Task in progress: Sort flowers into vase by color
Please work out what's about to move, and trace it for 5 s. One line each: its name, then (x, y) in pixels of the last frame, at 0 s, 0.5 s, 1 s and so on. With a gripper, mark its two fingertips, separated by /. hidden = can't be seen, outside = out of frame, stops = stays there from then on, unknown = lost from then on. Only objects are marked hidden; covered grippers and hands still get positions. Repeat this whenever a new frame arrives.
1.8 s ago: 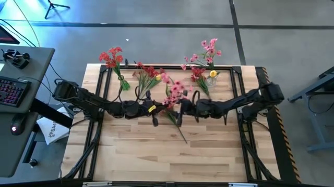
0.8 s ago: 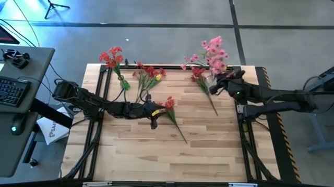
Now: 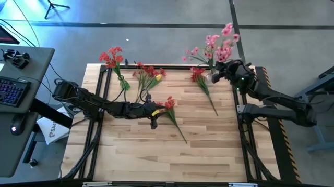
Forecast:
pink flower bunch: (222, 49) (220, 47) (216, 52) (214, 55) stops
red flower bunch: (202, 85) (202, 85) (202, 85) (202, 85) (202, 85) (202, 85) (202, 84) (193, 88) (170, 97) (172, 118) (173, 118)
yellow tulip: hidden (221, 62) (222, 58) (227, 58) stops
robot's left gripper: (165, 108)/(166, 112) (166, 108)/(167, 112) (165, 108)/(167, 112) (166, 108)/(167, 112) (165, 108)/(166, 112) (147, 106)/(149, 109) (149, 106)/(151, 109) (154, 109)/(156, 112) (159, 108)/(160, 112) (168, 109)/(168, 114) (174, 107)/(174, 117)
robot's right gripper: (217, 62)/(217, 62) (217, 63)/(217, 63) (214, 66)/(220, 63) (223, 69)/(231, 65) (209, 92)/(214, 87) (203, 107)/(208, 102) (208, 98)/(213, 96) (203, 99)/(204, 99) (182, 100)/(182, 100) (183, 116)/(183, 116) (183, 116)/(183, 116)

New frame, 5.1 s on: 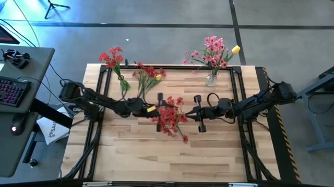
red flower bunch: (173, 118) (173, 119) (160, 97) (119, 66) (106, 58) (112, 58) (117, 60) stops
robot's left gripper: (178, 108)/(178, 117) (187, 114)/(186, 119) (159, 96)/(159, 96) (116, 68)/(116, 68) (115, 62)/(115, 62) (118, 65)/(120, 66) (113, 69)/(119, 71) (114, 72)/(118, 76) (144, 102)/(146, 107) (159, 107)/(162, 113) (157, 106)/(159, 112)
robot's right gripper: (183, 116)/(183, 116) (181, 116)/(181, 116) (181, 112)/(181, 106) (180, 114)/(181, 108) (180, 113)/(181, 107) (180, 113)/(181, 107) (180, 113)/(181, 107) (181, 114)/(181, 108) (182, 119)/(182, 112) (176, 126)/(179, 119) (183, 119)/(184, 119)

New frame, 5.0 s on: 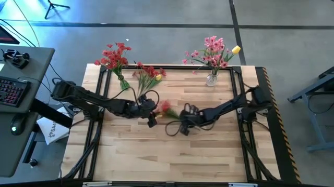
red flower bunch: (173, 114) (183, 104) (185, 117) (185, 119) (184, 120) (178, 118) (171, 107) (127, 78) (108, 66) (112, 62) (115, 60)
robot's left gripper: (157, 106)/(159, 112) (158, 108)/(160, 114) (177, 113)/(177, 121) (185, 115)/(184, 123) (188, 115)/(187, 120) (186, 121)/(186, 121) (173, 111)/(173, 111) (128, 84)/(128, 84) (111, 71)/(111, 71) (115, 70)/(115, 70) (118, 69)/(118, 69)
robot's right gripper: (183, 119)/(184, 119) (190, 113)/(190, 112) (187, 118)/(187, 118) (186, 119)/(186, 118) (185, 118)/(185, 118) (183, 120)/(183, 117) (186, 112)/(186, 103) (189, 111)/(189, 103) stops

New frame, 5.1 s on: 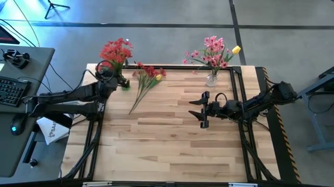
red flower bunch: (115, 60) (118, 65) (120, 69) stops
yellow tulip: (149, 88) (149, 88) (149, 88) (149, 88) (149, 88) (149, 88) (154, 91) (161, 94) (168, 97) (177, 100) (184, 103)
robot's left gripper: (119, 69)/(119, 69) (121, 74)/(124, 75) (118, 77)/(122, 79) (114, 81)/(117, 83) (123, 105)/(124, 107) (142, 111)/(144, 113) (141, 95)/(144, 98) (144, 99)/(146, 100) (160, 107)/(161, 107) (173, 110)/(173, 110) (173, 110)/(173, 110)
robot's right gripper: (189, 111)/(189, 103) (189, 111)/(189, 103) (189, 111)/(189, 103) (188, 111)/(189, 103) (188, 114)/(189, 106) (192, 116)/(193, 109) (192, 114)/(193, 107) (192, 114)/(193, 107) (187, 121)/(188, 114) (180, 116)/(180, 108) (178, 108)/(179, 104)

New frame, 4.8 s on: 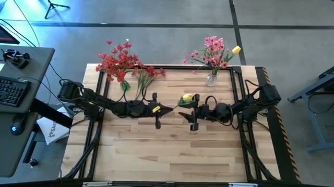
yellow tulip: (183, 102) (186, 104) (187, 105) (212, 77) (223, 63) (222, 60) (218, 61) (217, 63) stops
robot's left gripper: (173, 110)/(173, 110) (173, 110)/(173, 110) (172, 110)/(173, 111) (169, 106)/(170, 109) (169, 106)/(170, 109) (169, 106)/(170, 109) (169, 106)/(170, 109) (170, 107)/(171, 110) (170, 108)/(170, 111) (156, 106)/(157, 109) (133, 101)/(136, 104)
robot's right gripper: (179, 112)/(179, 106) (178, 109)/(179, 105) (180, 106)/(180, 105) (212, 75)/(212, 75) (222, 58)/(222, 58) (222, 56)/(222, 56) (218, 62)/(218, 62) (214, 67)/(215, 66) (214, 71)/(221, 67) (204, 85)/(208, 78) (190, 105)/(192, 98)

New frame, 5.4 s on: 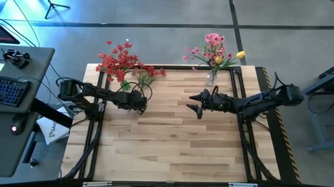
red flower bunch with pale stems: (145, 83) (160, 86) (176, 101) (180, 105) (181, 105) (179, 97) (180, 87) (180, 91) (181, 92) (181, 96) (181, 98)
robot's left gripper: (132, 102)/(135, 104) (140, 105)/(140, 105) (157, 105)/(157, 105) (158, 110)/(158, 111) (164, 112)/(165, 117) (161, 111)/(161, 111) (160, 102)/(160, 102) (161, 107)/(161, 107) stops
robot's right gripper: (186, 105)/(189, 98) (183, 114)/(184, 107) (162, 116)/(163, 108) (179, 113)/(181, 105) (186, 112)/(189, 104) (186, 129)/(186, 121) (177, 124)/(178, 116) (165, 111)/(165, 103) (164, 110)/(165, 104) (162, 112)/(161, 104) (160, 109)/(160, 107)

